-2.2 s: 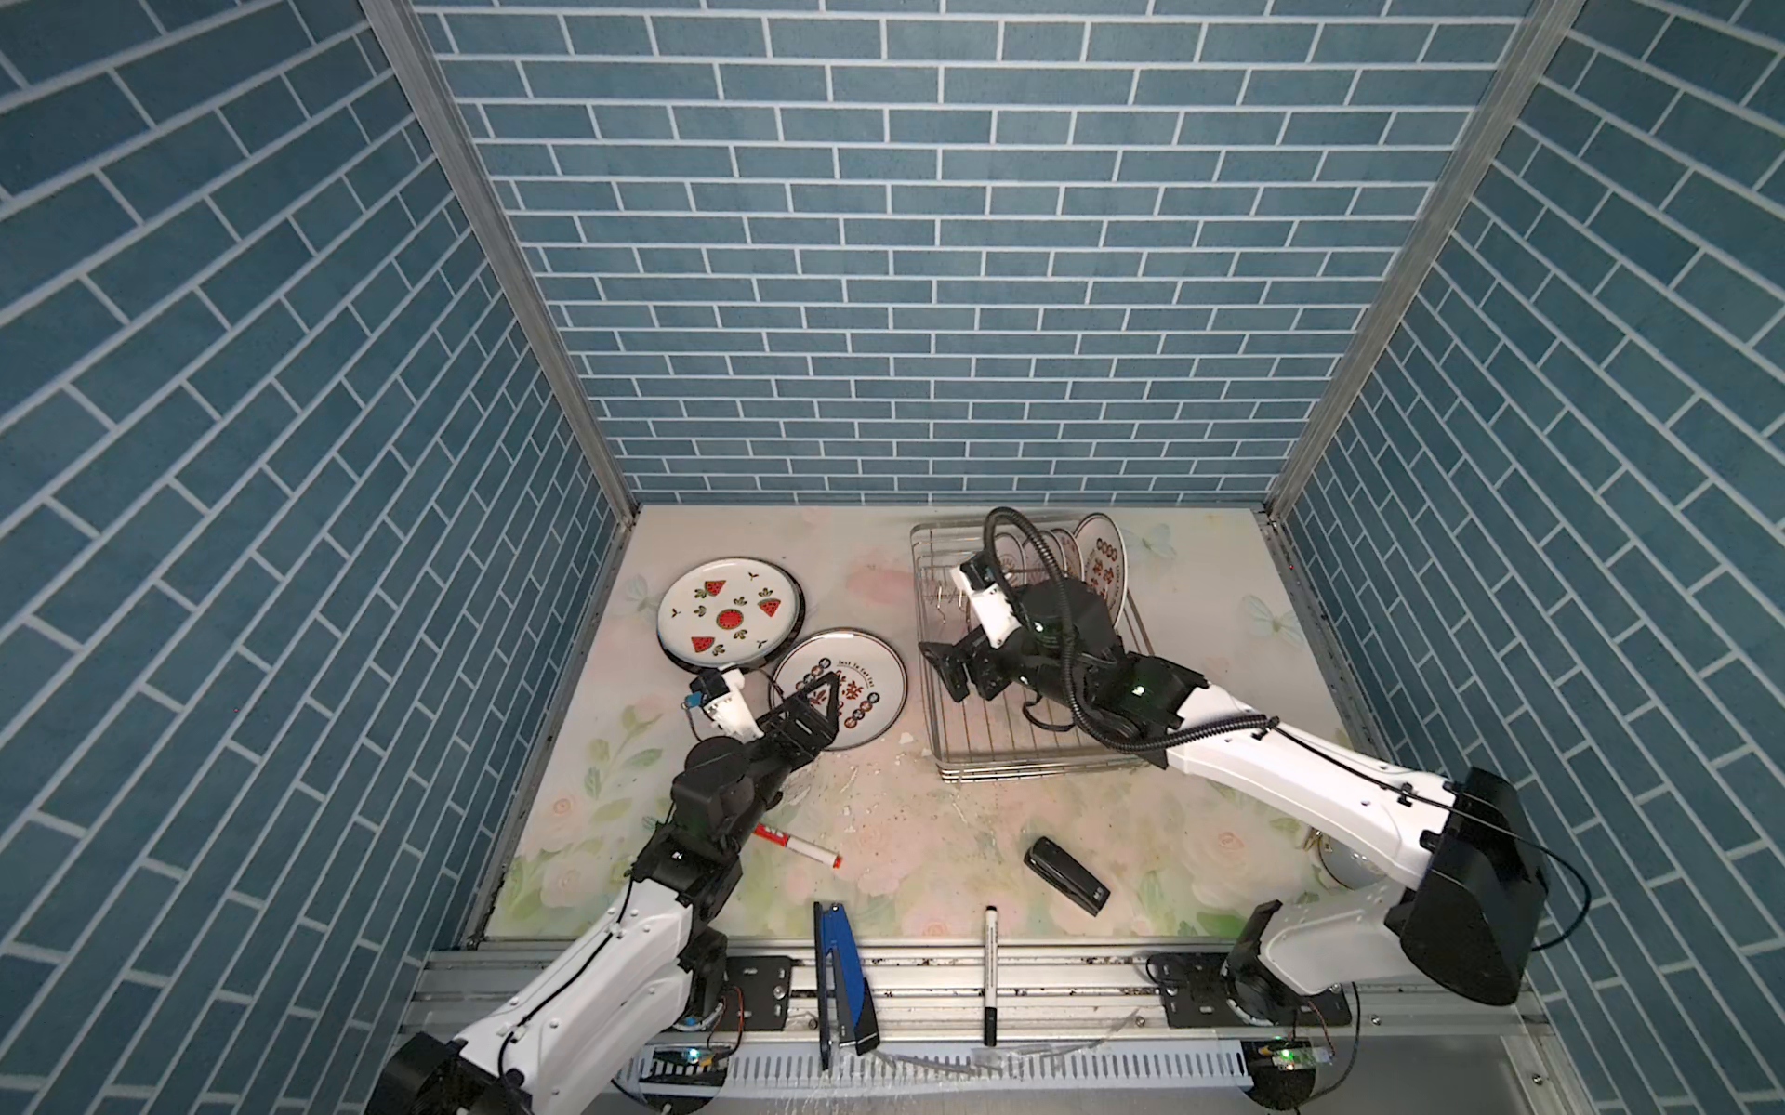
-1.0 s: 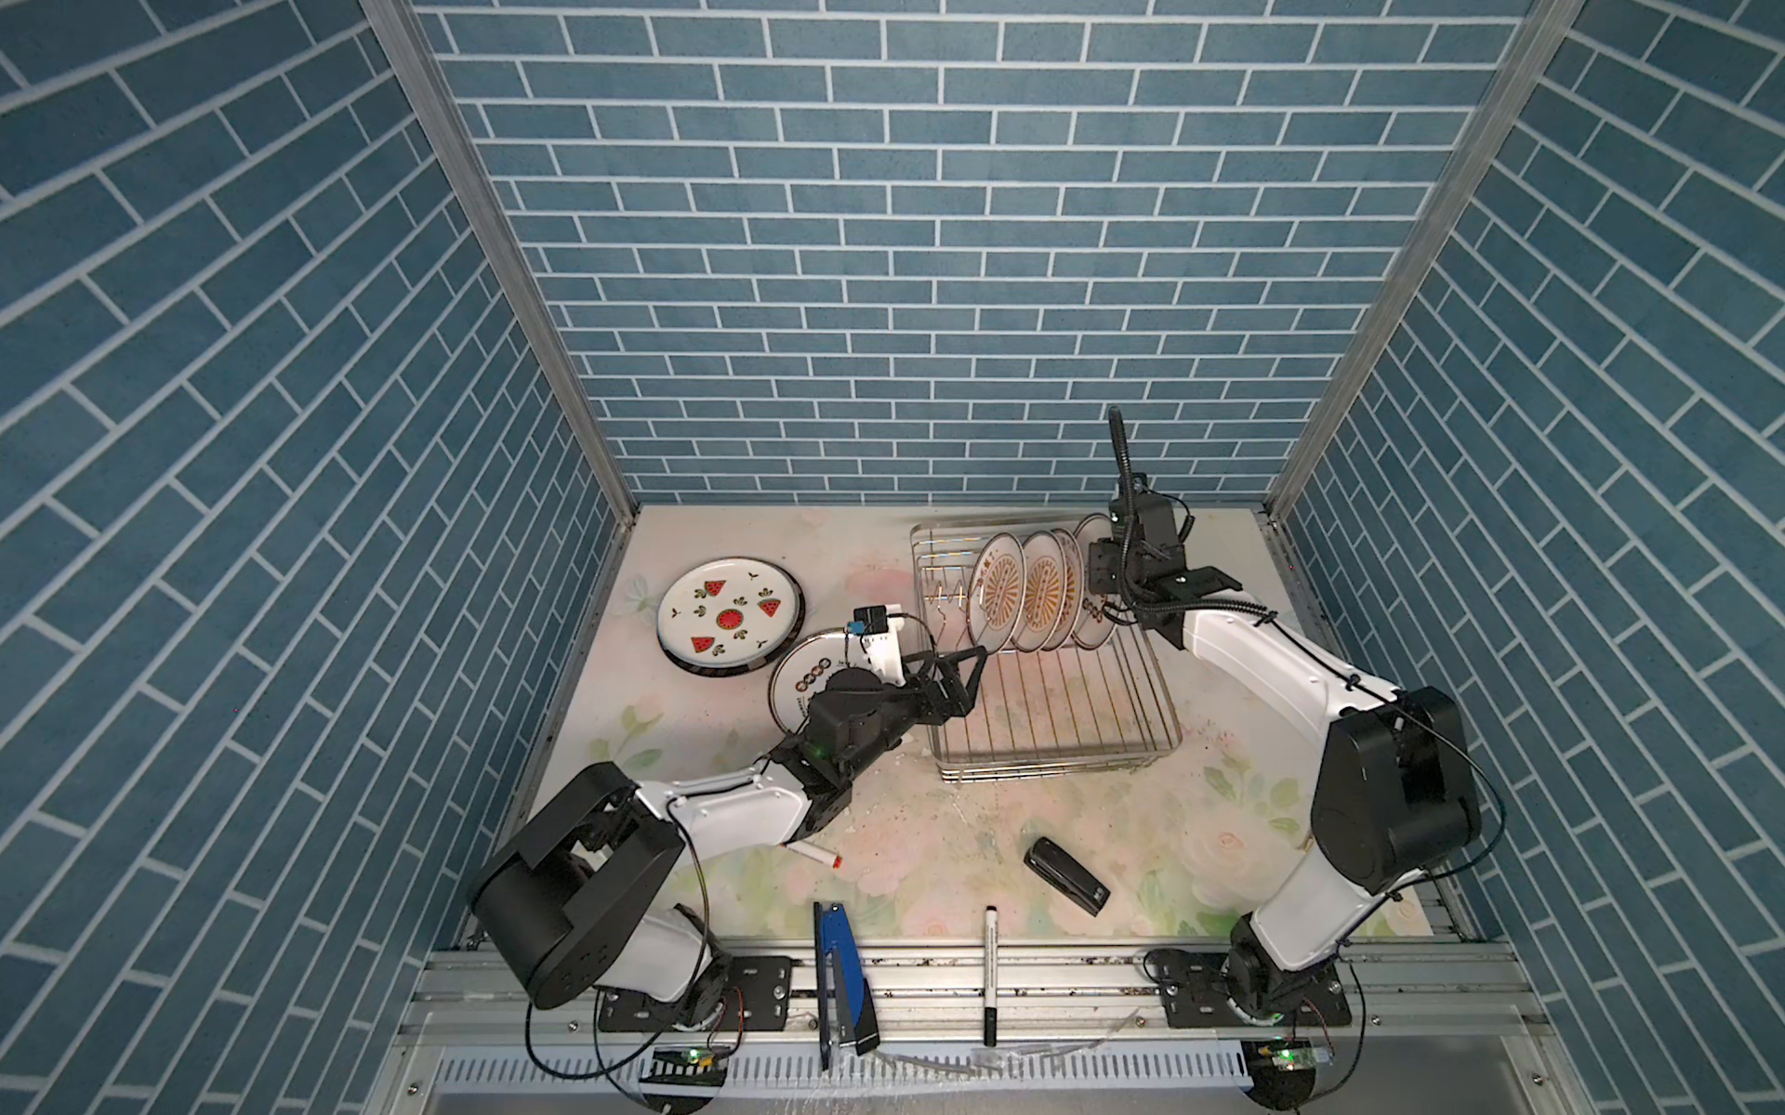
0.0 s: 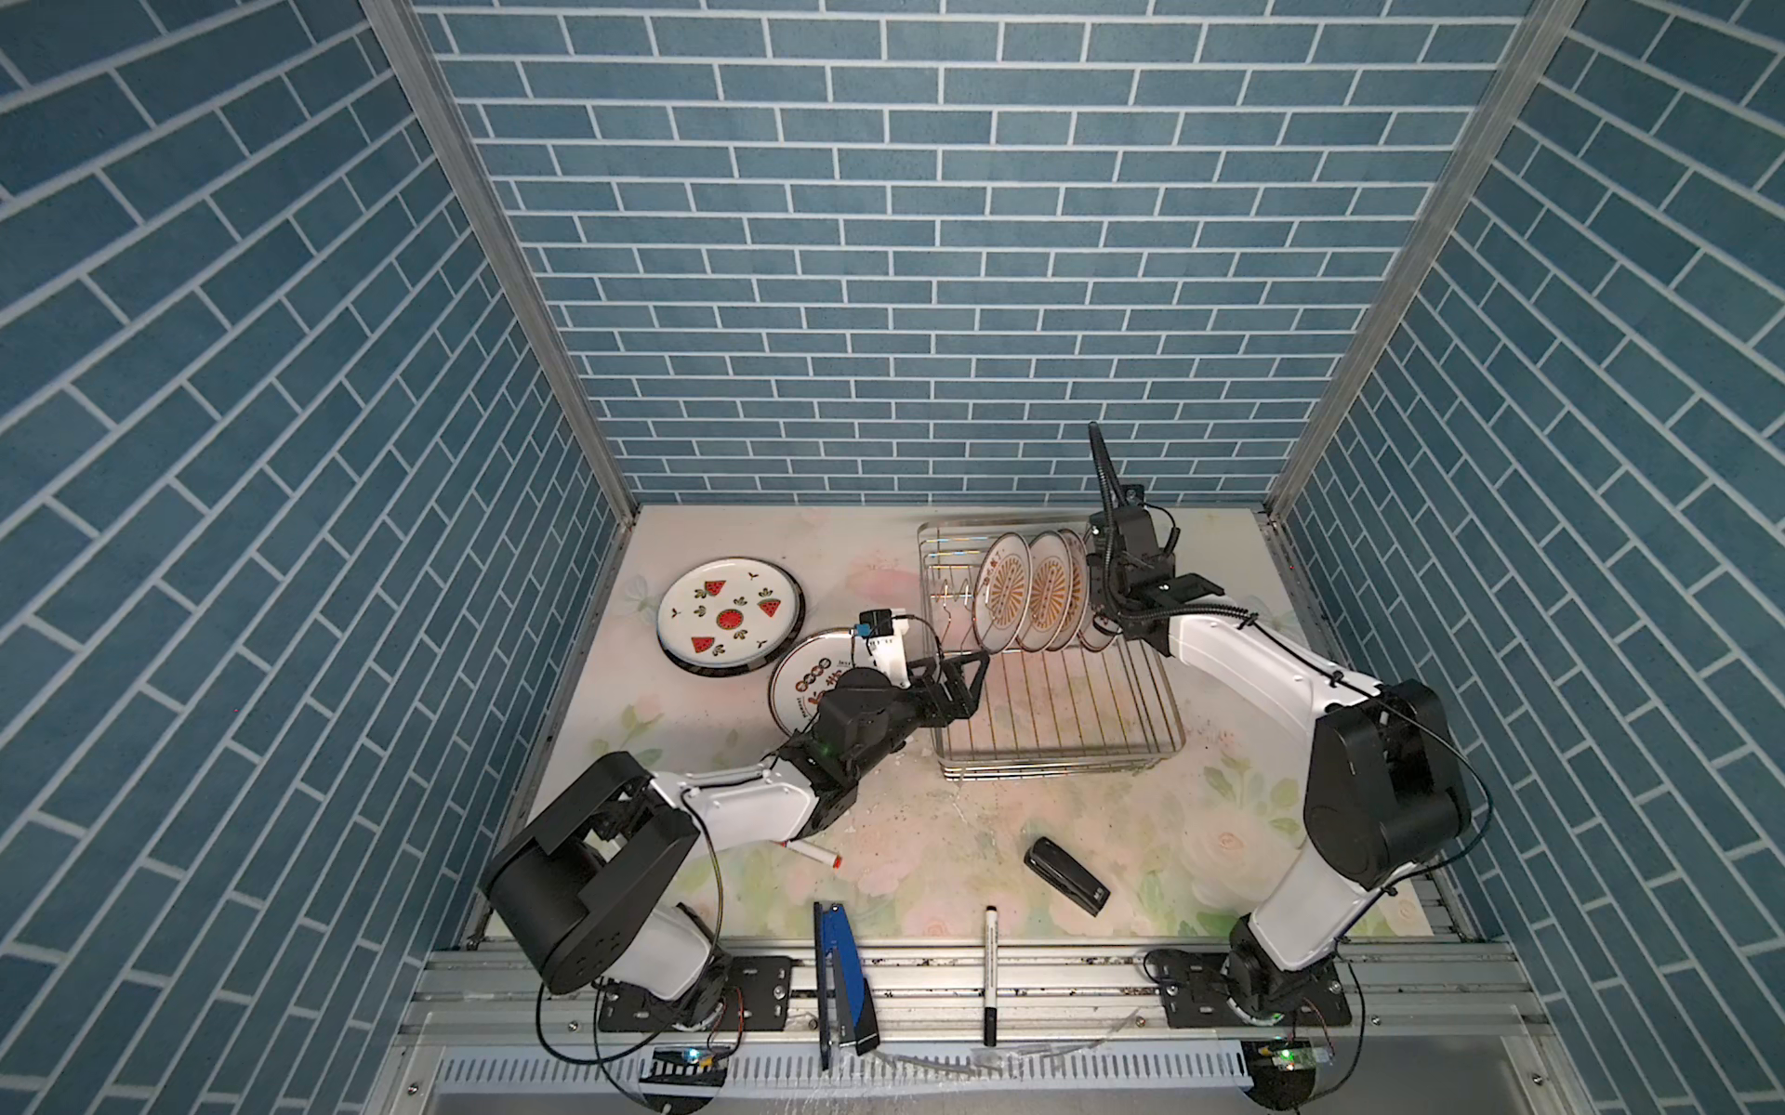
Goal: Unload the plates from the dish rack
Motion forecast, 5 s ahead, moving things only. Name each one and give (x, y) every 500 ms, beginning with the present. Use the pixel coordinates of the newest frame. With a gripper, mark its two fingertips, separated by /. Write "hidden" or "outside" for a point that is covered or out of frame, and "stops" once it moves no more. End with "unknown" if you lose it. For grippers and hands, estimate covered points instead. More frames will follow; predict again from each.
white plate with red characters: (1102, 580) (1105, 571) (1113, 560) (1124, 560) (1136, 556) (1112, 585) (1040, 641) (1032, 655) (1024, 658) stops
robot's left gripper: (937, 661)/(987, 657) (934, 658)/(984, 653) (936, 652)/(987, 651) (941, 654)/(991, 656) (939, 653)/(988, 664) (936, 666)/(980, 685) (927, 675)/(965, 698) (959, 674)/(974, 682) stops
robot's right gripper: (1131, 560)/(1137, 560) (1128, 544)/(1133, 544) (1141, 544)/(1147, 543) (1158, 547)/(1164, 547) (1189, 551)/(1197, 552) (1152, 578)/(1158, 578) (1100, 622)/(1103, 621) (1091, 631)/(1093, 630) (1079, 635)/(1081, 634) (1074, 632)/(1078, 630) (1059, 641)/(1080, 631)

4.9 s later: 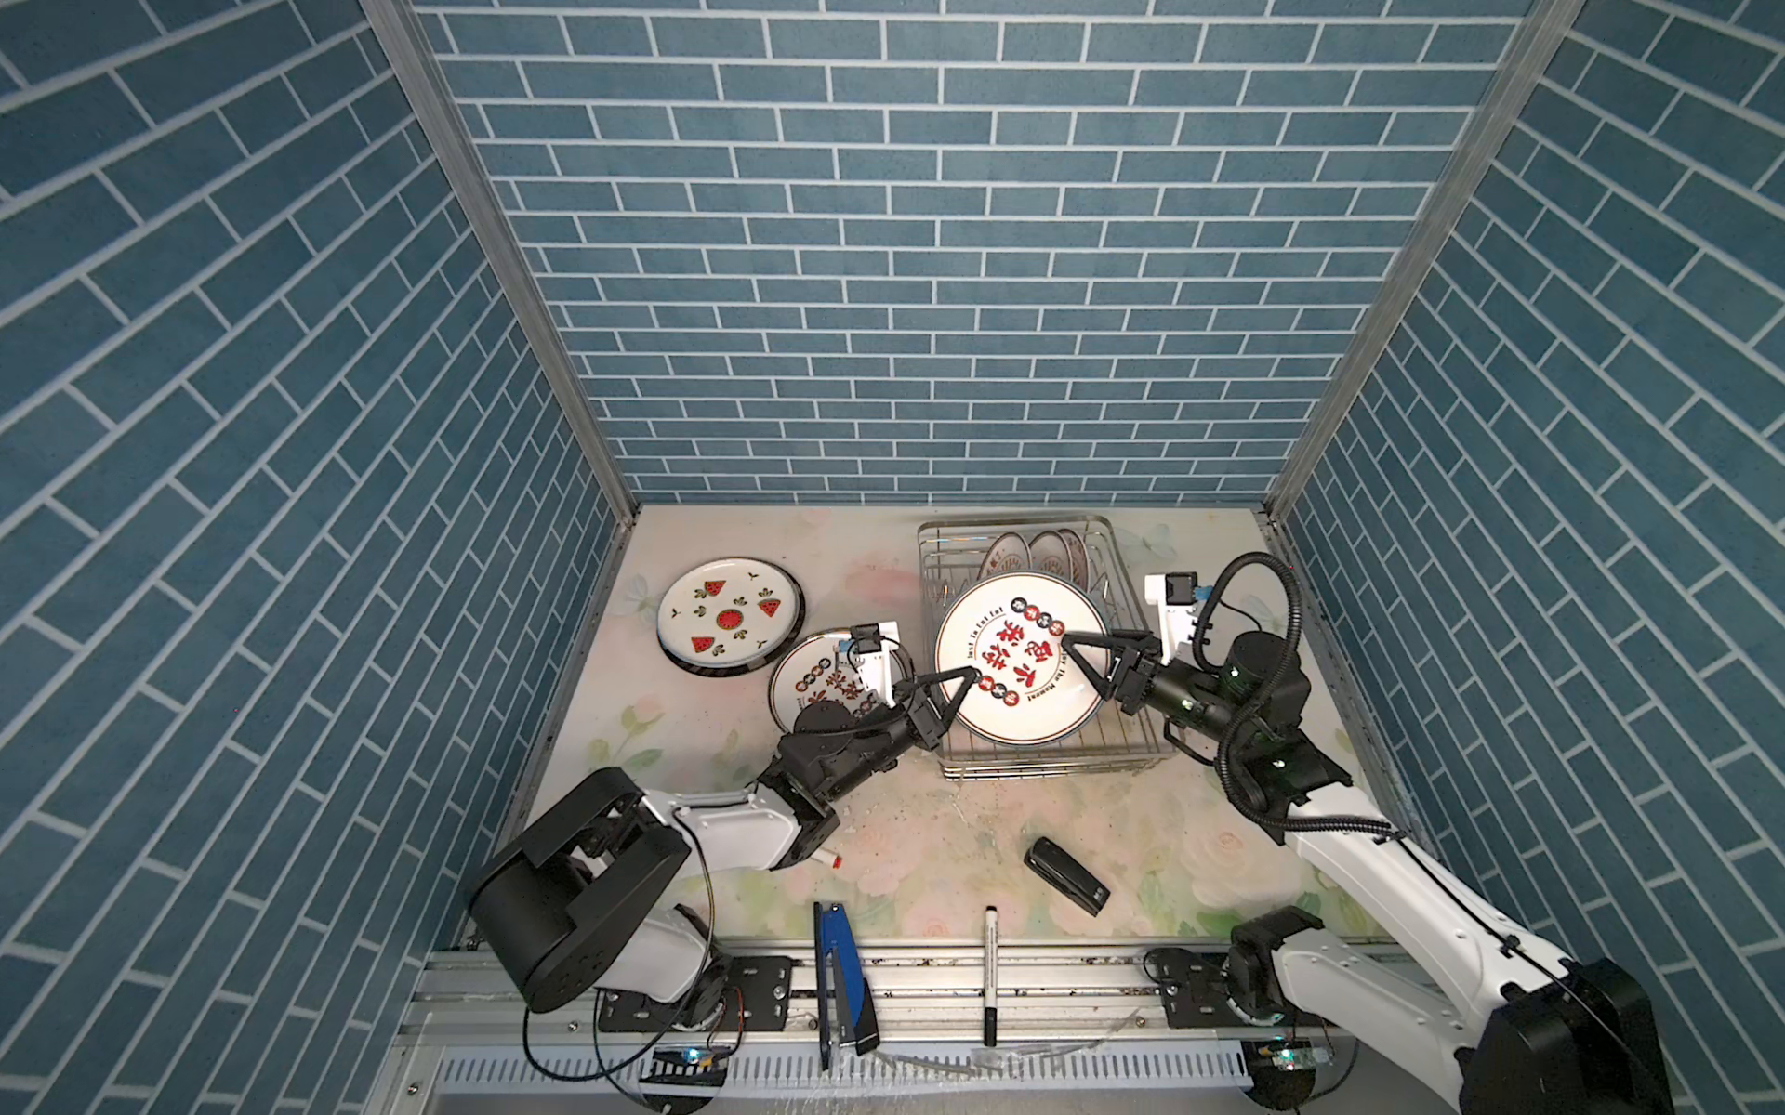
white plate with red characters: (1024, 658) (976, 647) (897, 641) (836, 653) (821, 670) (828, 681) (829, 689) stops
robot's left gripper: (971, 671)/(973, 671) (929, 668)/(932, 667) (846, 673)/(850, 672) (793, 689)/(795, 687) (784, 712)/(787, 709) (794, 710)/(797, 707) (800, 717)/(803, 712) (796, 723)/(808, 706) (781, 728)/(799, 704) stops
robot's right gripper: (1064, 639)/(1078, 633) (1046, 637)/(1076, 630) (1023, 629)/(1058, 626) (956, 645)/(998, 628) (911, 667)/(951, 647) (872, 683)/(916, 651) stops

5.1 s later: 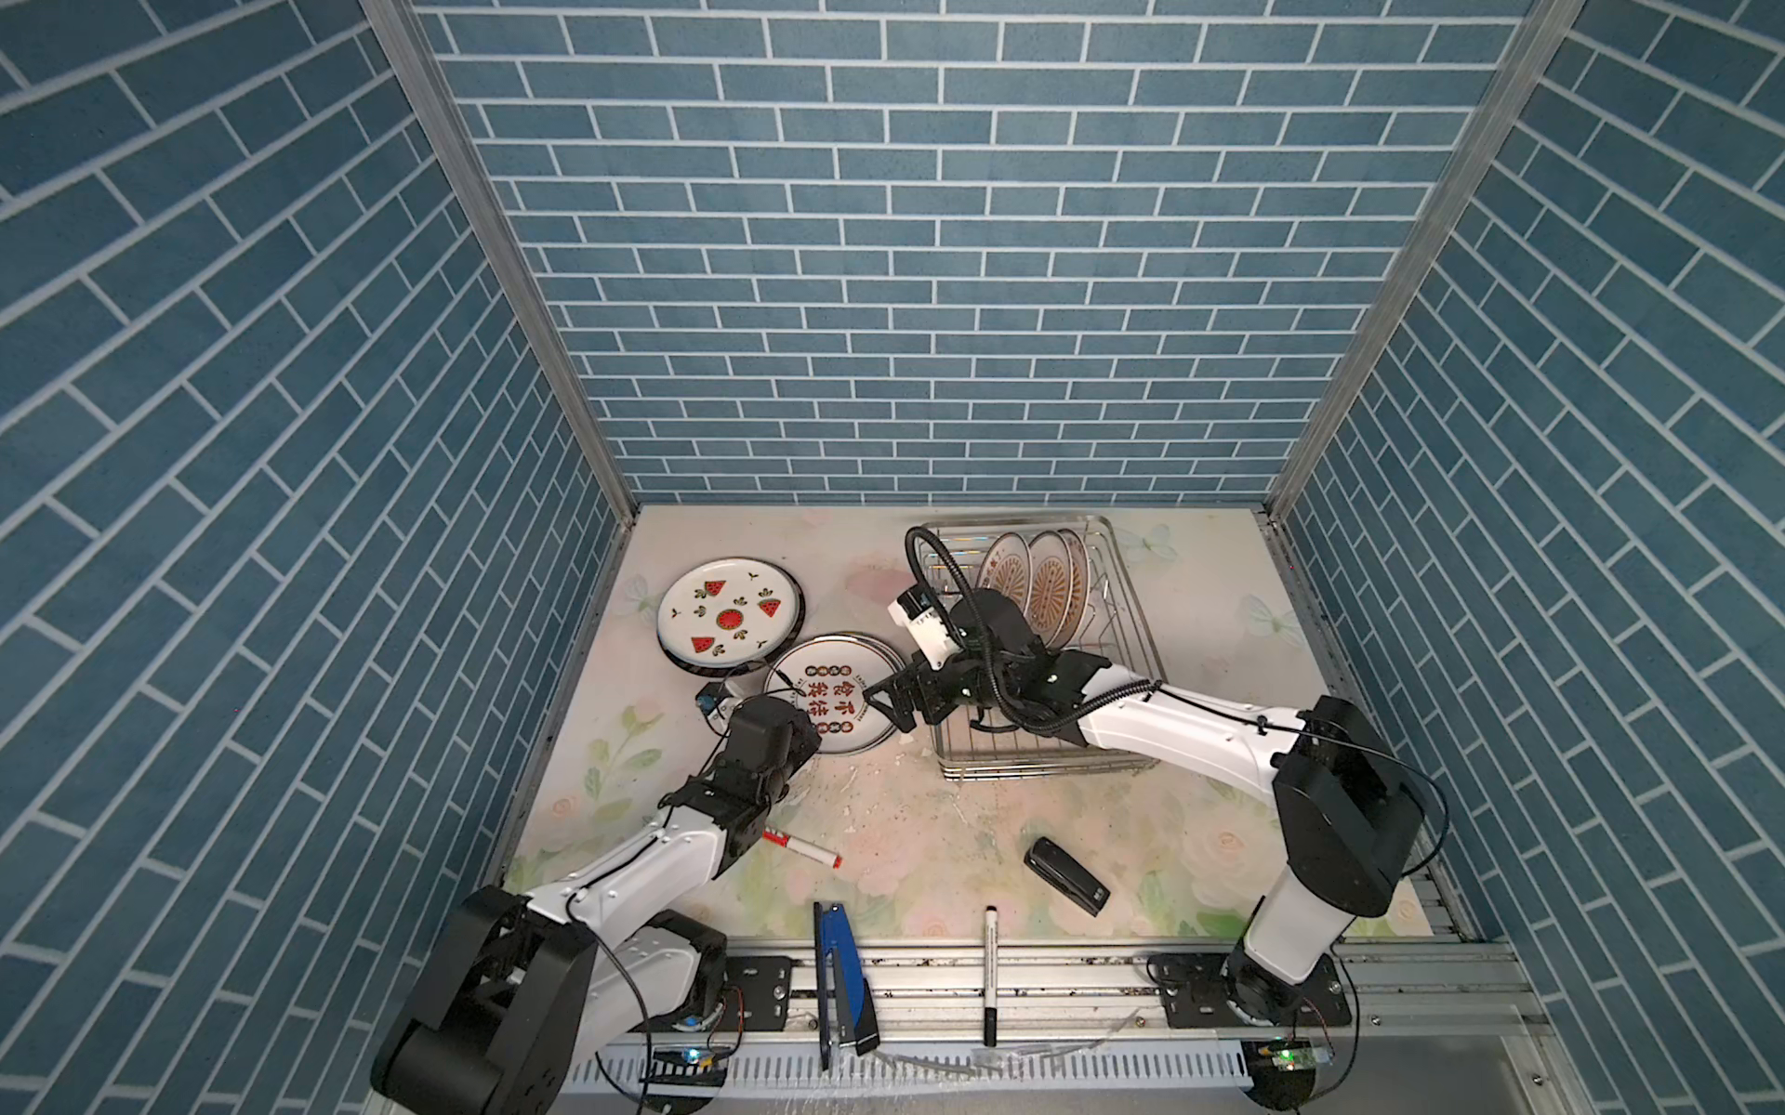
orange sunburst plate: (1001, 594) (1001, 594) (1001, 594) (1001, 594) (1001, 594) (1001, 594) (1002, 587) (1009, 574) (1036, 570) (1059, 603) (1026, 638)
robot's left gripper: (784, 736)/(806, 714) (779, 735)/(803, 713) (772, 704)/(823, 669) (882, 680)/(934, 687) (897, 672)/(950, 679) (897, 670)/(951, 671) (875, 675)/(931, 669) (868, 680)/(924, 673) (879, 680)/(934, 677) (916, 670)/(962, 684) (932, 664)/(973, 673)
robot's right gripper: (865, 697)/(911, 661) (864, 699)/(910, 663) (888, 669)/(944, 633) (998, 586)/(1041, 575) (1007, 565)/(1037, 560) (1004, 567)/(1026, 565) (1019, 569)/(1025, 569) (1022, 552)/(1028, 552) (1056, 541)/(1062, 541) (1102, 589)/(1108, 589) (1072, 615)/(1075, 614)

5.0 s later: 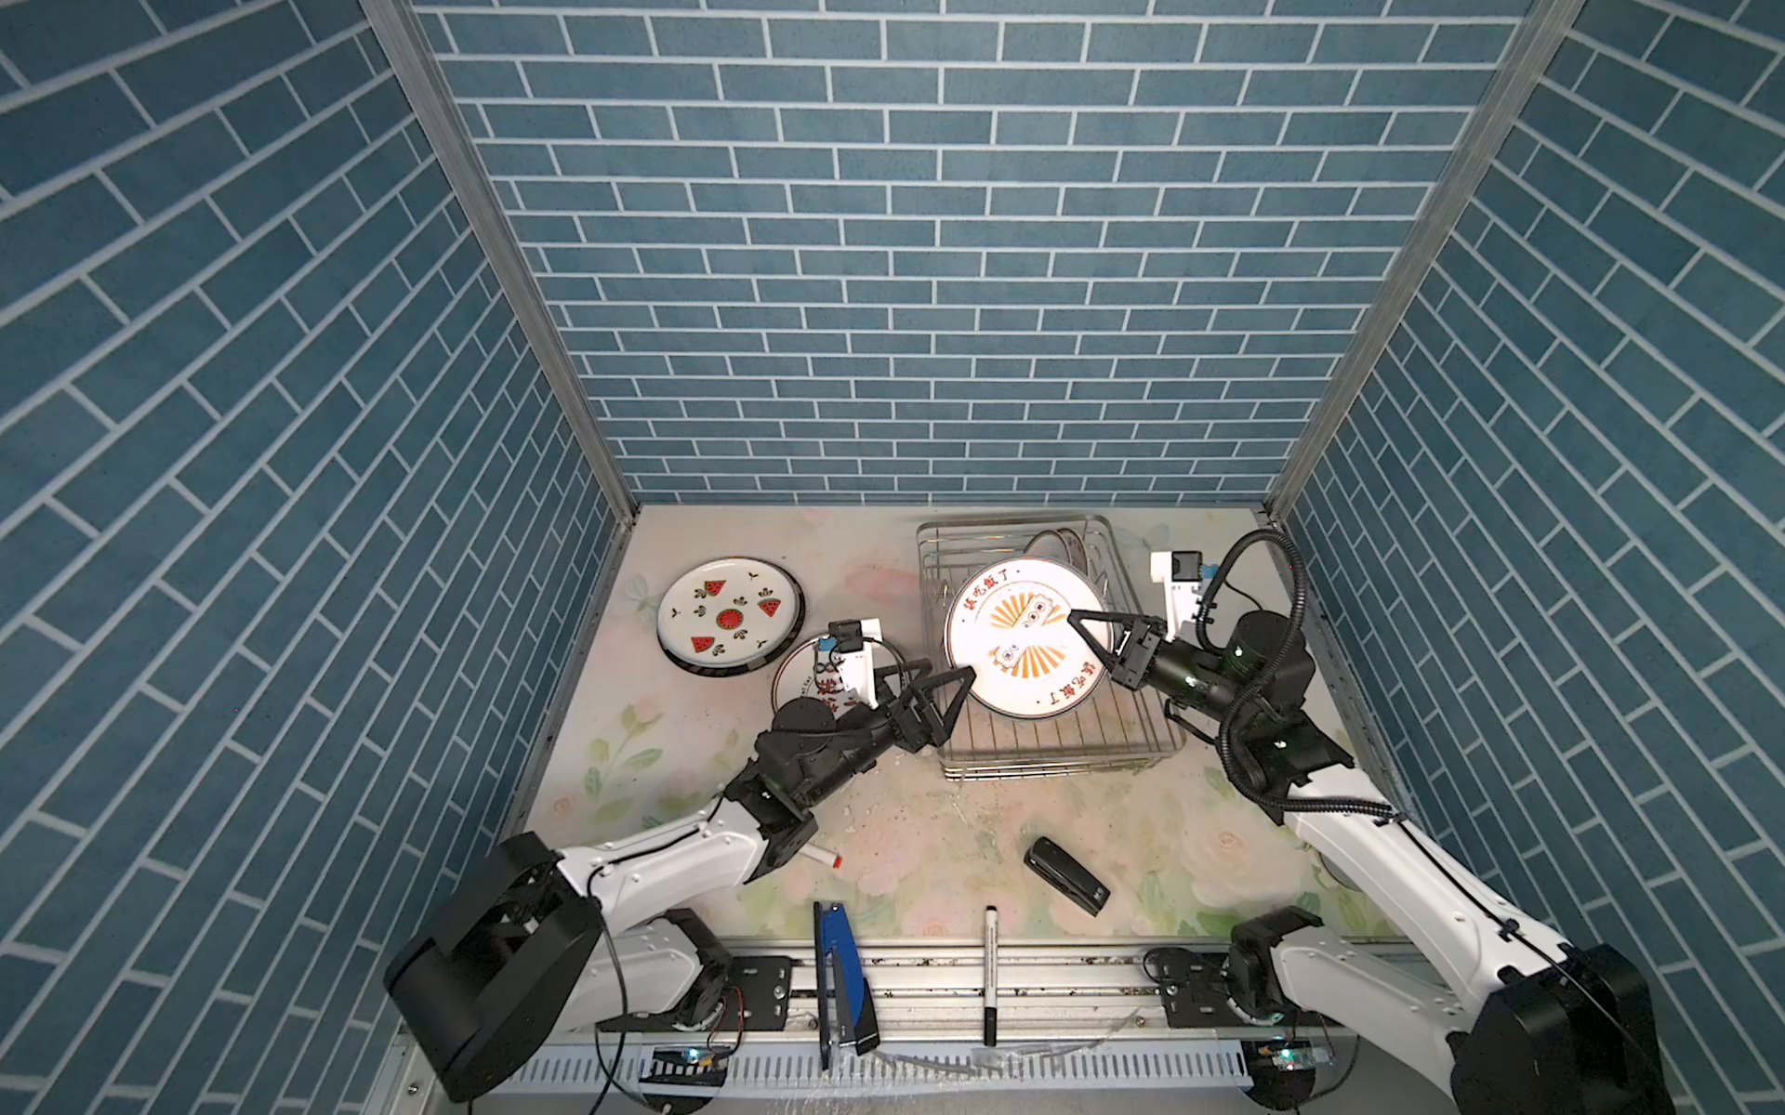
orange sunburst plate: (1026, 638) (1026, 644) (1032, 649) (1032, 649) (1026, 649) (983, 643) (939, 636) (892, 633) (837, 649) (831, 670) (834, 685)
robot's left gripper: (933, 664)/(973, 673) (960, 650)/(976, 652) (973, 653)/(979, 653) (977, 654)/(980, 653) (972, 654)/(974, 653) (951, 658)/(953, 656) (903, 653)/(904, 651) (841, 649)/(842, 647) (798, 678)/(798, 675) (795, 700)/(796, 697) (794, 712)/(795, 709)
robot's right gripper: (1072, 615)/(1075, 614) (1070, 622)/(1071, 622) (1071, 628)/(1073, 628) (1071, 628)/(1073, 629) (1054, 631)/(1066, 634) (1043, 627)/(1069, 633) (1027, 642)/(1058, 640) (979, 669)/(1017, 653) (940, 668)/(981, 650) (904, 661)/(947, 640) (879, 667)/(921, 639)

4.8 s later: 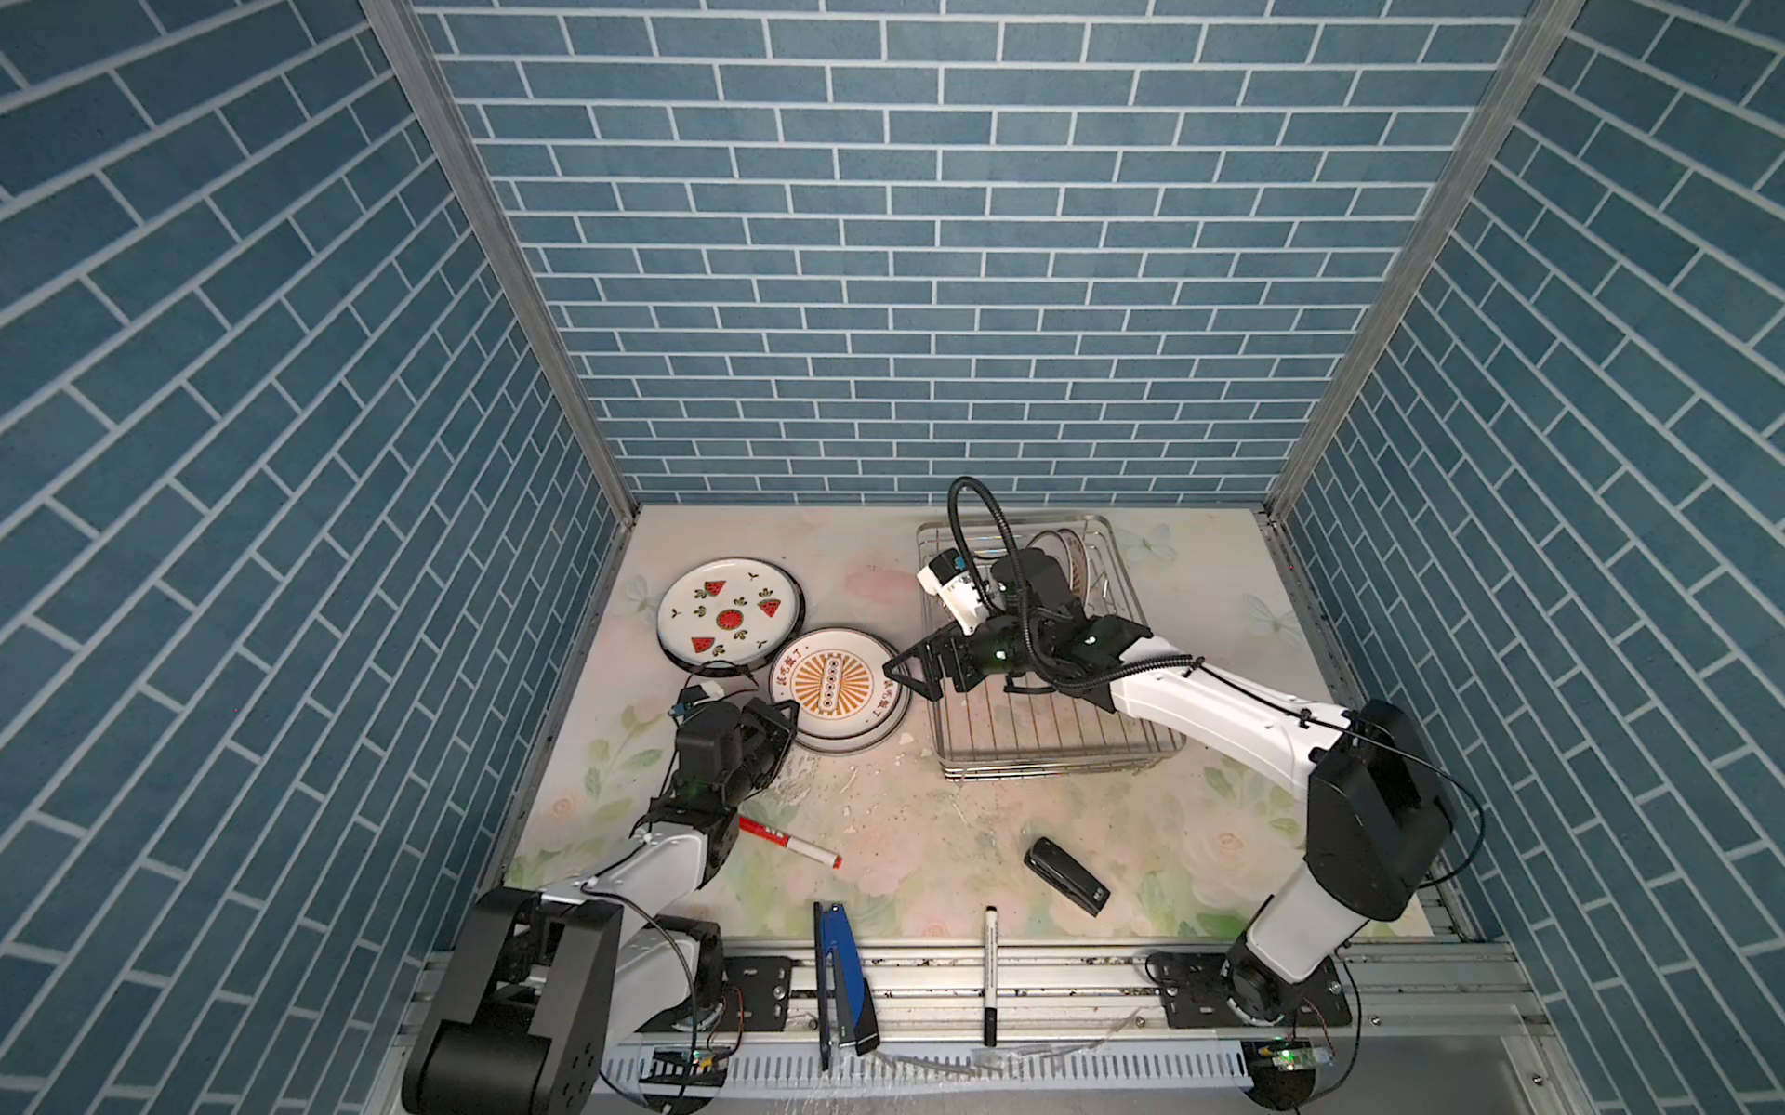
robot's left gripper: (795, 707)/(796, 704) (795, 723)/(797, 720) (796, 724)/(801, 715) (785, 726)/(795, 710) (779, 731)/(790, 714) (783, 731)/(795, 715) (769, 717)/(801, 677) (882, 669)/(930, 669) (937, 672)/(985, 679) stops
robot's right gripper: (886, 670)/(927, 643) (881, 675)/(924, 645) (882, 680)/(924, 648) (883, 678)/(925, 645) (883, 677)/(926, 644) (884, 679)/(927, 646) (903, 668)/(951, 634) (998, 590)/(1048, 580) (1039, 563)/(1072, 559) (1049, 564)/(1072, 561) (1054, 560)/(1063, 559)

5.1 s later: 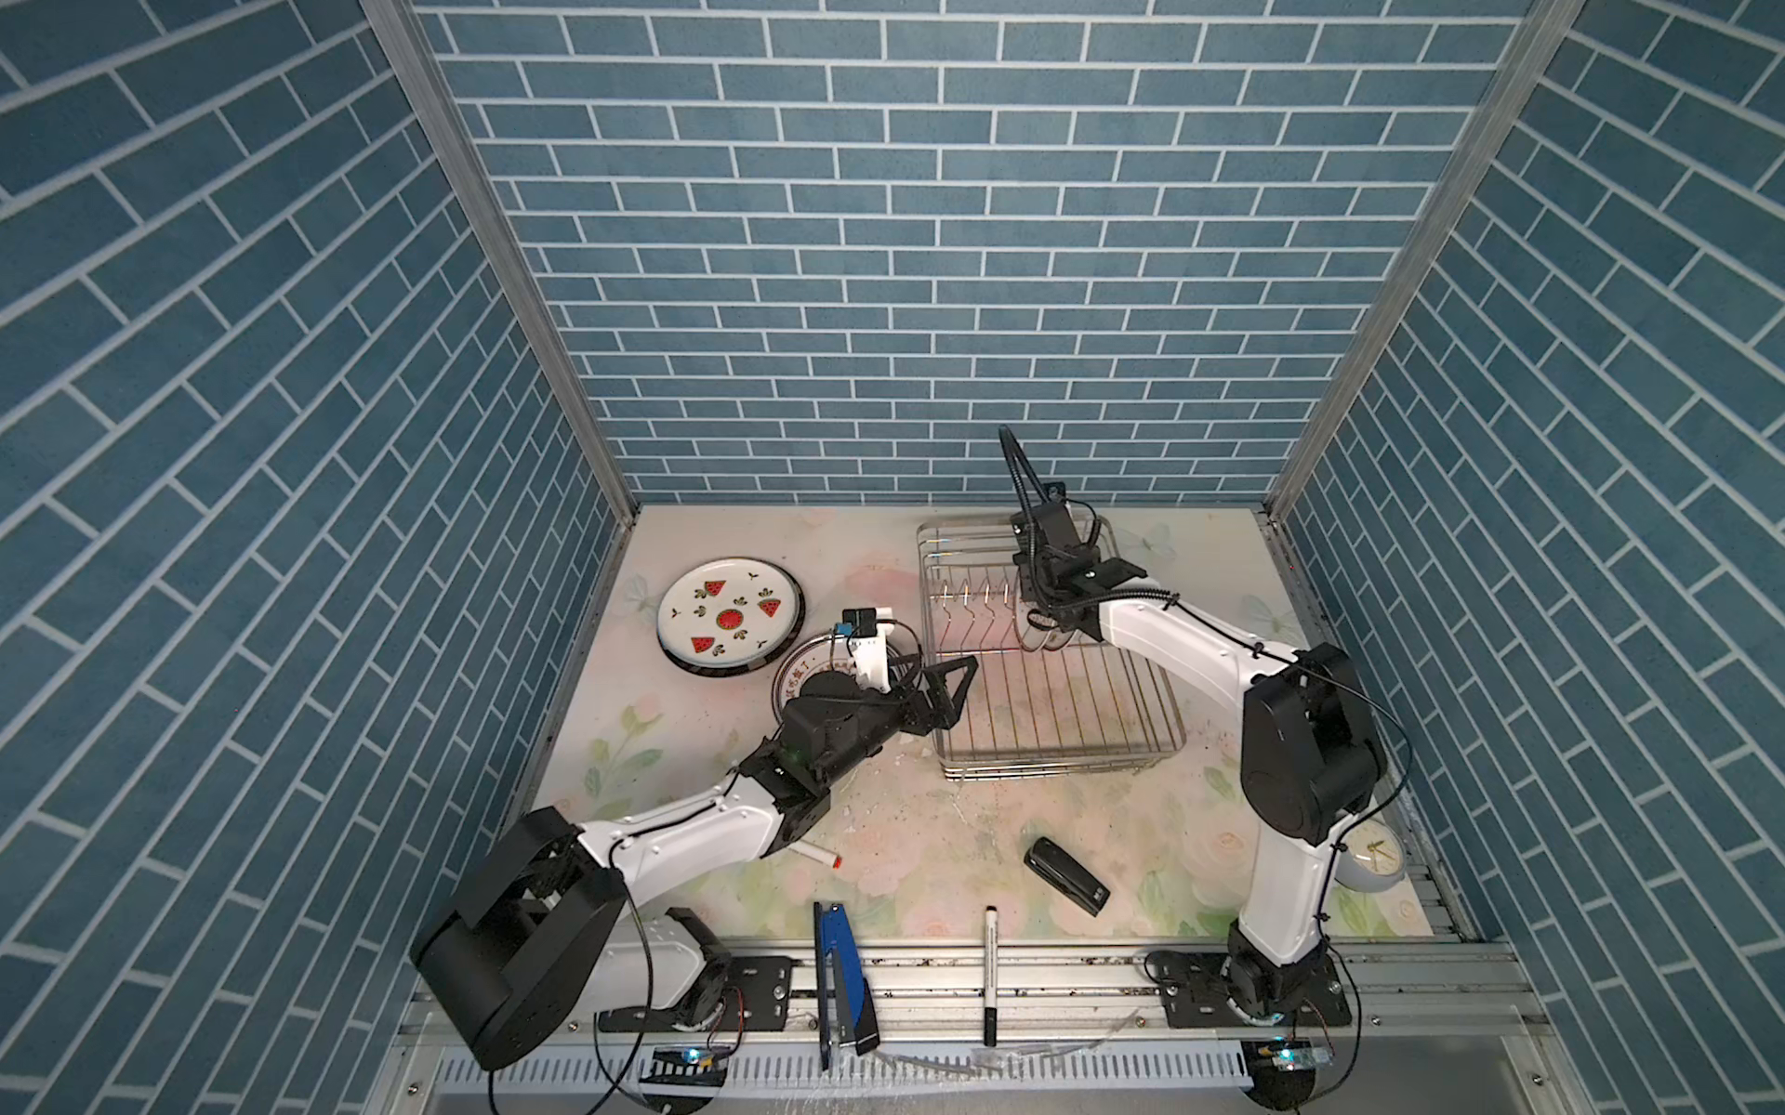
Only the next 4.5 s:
orange sunburst plate: (1046, 591) (1043, 585) (1052, 591) (1060, 597) (1047, 631) (1030, 641) (1027, 641) (1030, 636) (1031, 639) (1004, 647)
robot's left gripper: (925, 658)/(975, 662) (908, 666)/(961, 668) (891, 666)/(945, 668) (899, 669)/(950, 676) (925, 671)/(969, 687) (949, 665)/(977, 674) (974, 661)/(990, 665) (985, 656)/(989, 657) (988, 654)/(991, 654) (962, 664)/(965, 664)
robot's right gripper: (1055, 559)/(1061, 558) (1051, 551)/(1056, 550) (1088, 535)/(1094, 535) (1099, 570)/(1104, 569) (1092, 605)/(1095, 605) (1078, 608)/(1080, 607) (1075, 607)/(1077, 607) (1076, 606)/(1078, 606) (1071, 613)/(1080, 611) (1060, 619)/(1083, 614)

